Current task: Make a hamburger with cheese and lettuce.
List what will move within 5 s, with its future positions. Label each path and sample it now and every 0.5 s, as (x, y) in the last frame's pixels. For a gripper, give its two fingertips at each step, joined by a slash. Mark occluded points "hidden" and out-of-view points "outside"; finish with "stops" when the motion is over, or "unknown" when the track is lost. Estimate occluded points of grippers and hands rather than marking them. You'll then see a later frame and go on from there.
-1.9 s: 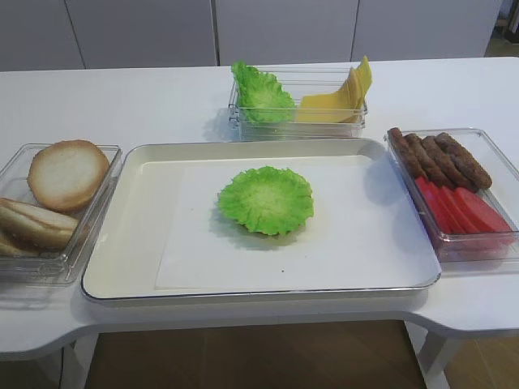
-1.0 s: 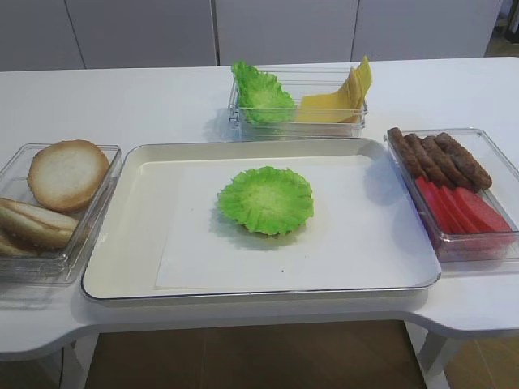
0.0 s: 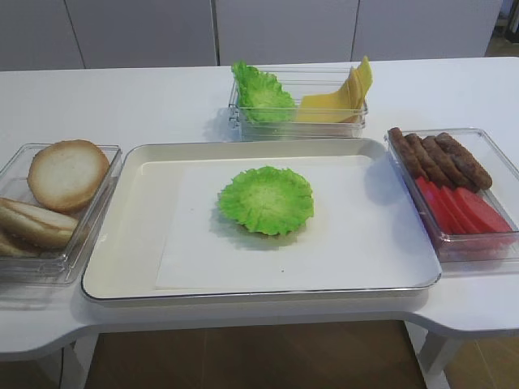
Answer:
robot's right gripper: outside outside outside outside (455, 86)/(502, 83) (409, 167)/(452, 156) (407, 188)/(439, 179) (405, 203)/(435, 193) (414, 198)/(430, 192) stops

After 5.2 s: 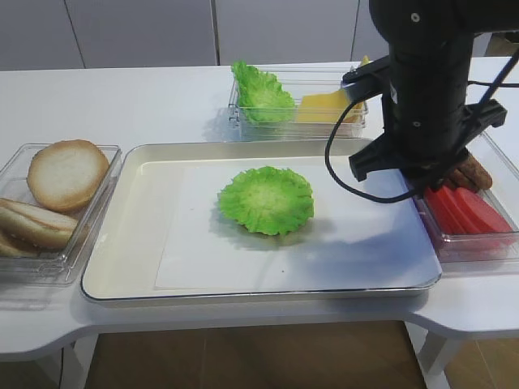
red tomato slice: (436, 206) (436, 206) (438, 203) (441, 195) (450, 178) (462, 158) (410, 149) (349, 141) (289, 133) (281, 146) (282, 158)
robot's right gripper: (416, 198)/(427, 194) (419, 196)/(424, 194) (422, 194)/(426, 193) (428, 179)/(432, 177) (440, 154)/(444, 152) (453, 136)/(457, 135) (414, 106)/(418, 104) (340, 88)/(344, 86) (264, 106)/(266, 103) (261, 135)/(264, 132) (262, 147)/(264, 144)

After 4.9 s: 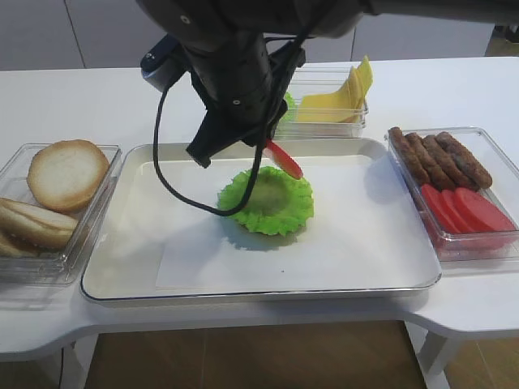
red tomato slice: (281, 158) (283, 160) (281, 172) (279, 181) (276, 186) (272, 191) stops
robot's right gripper: (260, 143)/(262, 140) (262, 148)/(264, 145) (259, 157)/(262, 155) (255, 177)/(257, 174) (243, 193)/(256, 178) (242, 189)/(256, 173) (314, 133)/(334, 126) (473, 42)/(503, 42) outside outside outside

